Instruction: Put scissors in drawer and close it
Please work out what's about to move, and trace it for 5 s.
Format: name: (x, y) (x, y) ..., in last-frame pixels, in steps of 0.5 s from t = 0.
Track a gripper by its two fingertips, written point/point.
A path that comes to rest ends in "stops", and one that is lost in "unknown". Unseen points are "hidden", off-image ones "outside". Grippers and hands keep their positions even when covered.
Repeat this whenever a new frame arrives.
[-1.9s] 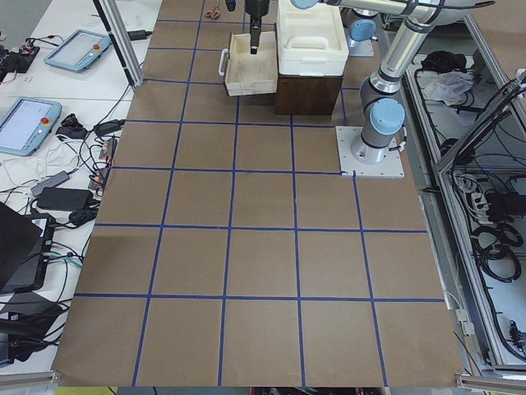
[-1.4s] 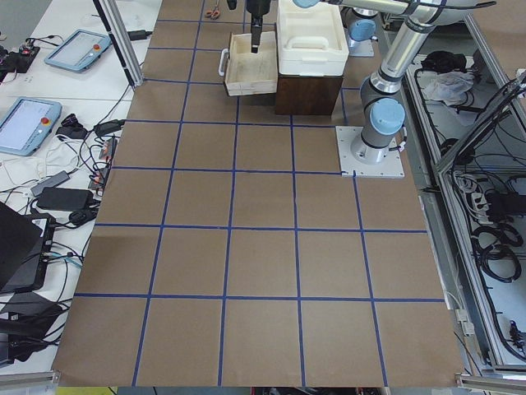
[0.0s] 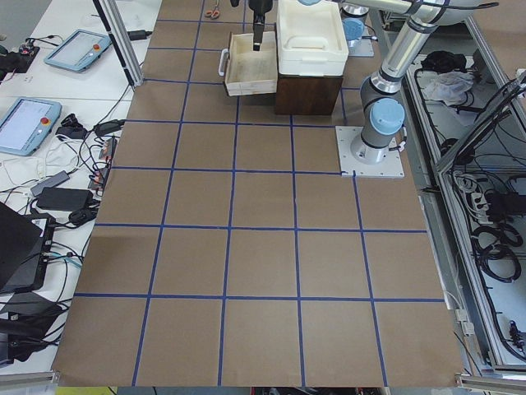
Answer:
robot's right gripper: outside outside outside outside outside outside (228, 1)/outside (225, 1)/outside (222, 2)/(207, 1) (222, 6)/(207, 4) (221, 7)/(207, 6)

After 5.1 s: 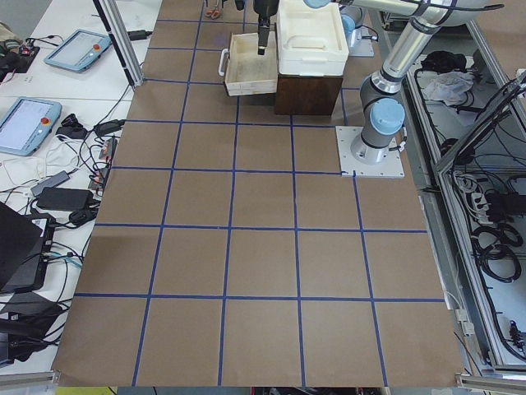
orange-handled scissors: (214, 11) (213, 9) (213, 8) hidden hidden hidden (233, 12) (236, 24) (241, 40) (246, 56) (247, 62)
robot's right gripper: (221, 7)/(207, 6) (220, 9)/(209, 9) (217, 10)/(211, 9) outside outside outside (235, 6)/(228, 6) (246, 25)/(240, 25) (254, 41)/(248, 41) (252, 54)/(246, 54) (254, 58)/(247, 58)

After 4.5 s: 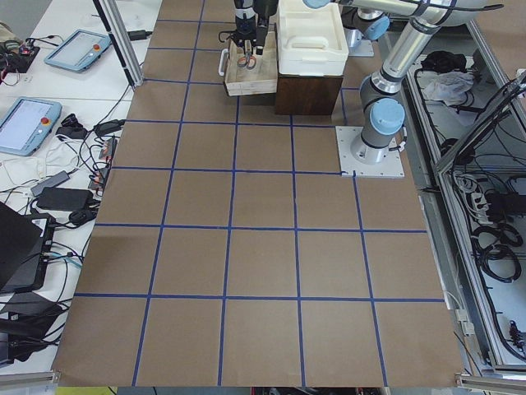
orange-handled scissors: (247, 57) (247, 62) (248, 67) stops
robot's left gripper: (259, 55)/(261, 40) (259, 55)/(261, 40) (259, 55)/(260, 40) (258, 58)/(260, 43) (249, 63)/(251, 47) (239, 69)/(242, 53) (236, 74)/(238, 59) (225, 66)/(228, 51) (215, 58)/(217, 43) (209, 60)/(210, 45) (213, 68)/(213, 54)
robot's right gripper: (252, 54)/(246, 54) (254, 58)/(247, 58) (258, 51)/(239, 49) (247, 28)/(233, 17) (235, 7)/outside outside outside outside stops

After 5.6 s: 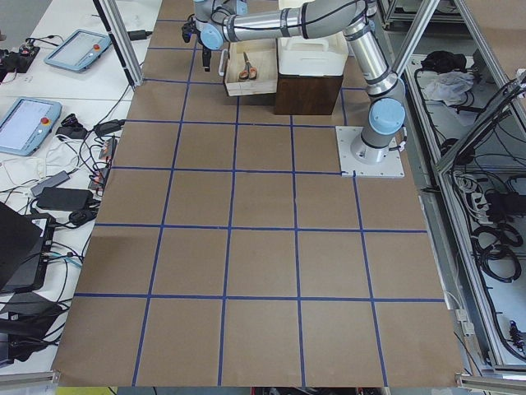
orange-handled scissors: (248, 68) (248, 68) (248, 68) (248, 68) (248, 68) (248, 68) (251, 68) (257, 67) (262, 66) hidden hidden
wooden drawer with white handle: (251, 64) (251, 64) (251, 64) (251, 64) (251, 64) (252, 64) (255, 64) (261, 63) (267, 63) (277, 62) (288, 62)
robot's left gripper: (208, 72)/(209, 58) (209, 78)/(209, 65) (209, 82)/(209, 69) (212, 85)/(212, 72) (216, 86)/(217, 74) (218, 86)/(218, 74) (222, 82)/(222, 70) (227, 76)/(226, 64) (234, 74)/(234, 62) (244, 72)/(243, 59) (255, 71)/(255, 58)

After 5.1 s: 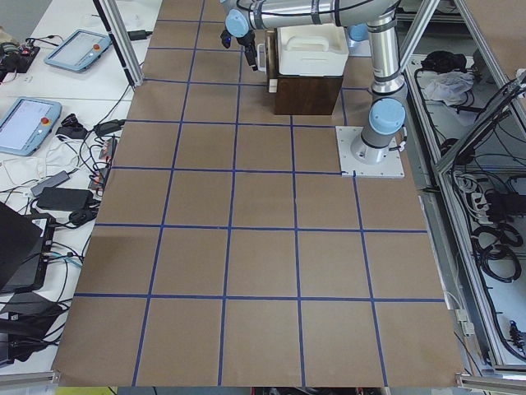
robot's left gripper: (257, 71)/(256, 58) (264, 73)/(264, 61) (266, 72)/(265, 60) (265, 69)/(265, 57) (244, 61)/(245, 48) (243, 35)/(245, 21) (240, 29)/(244, 14) (235, 36)/(237, 22) (236, 47)/(236, 31) (244, 54)/(243, 38) (242, 59)/(241, 43)

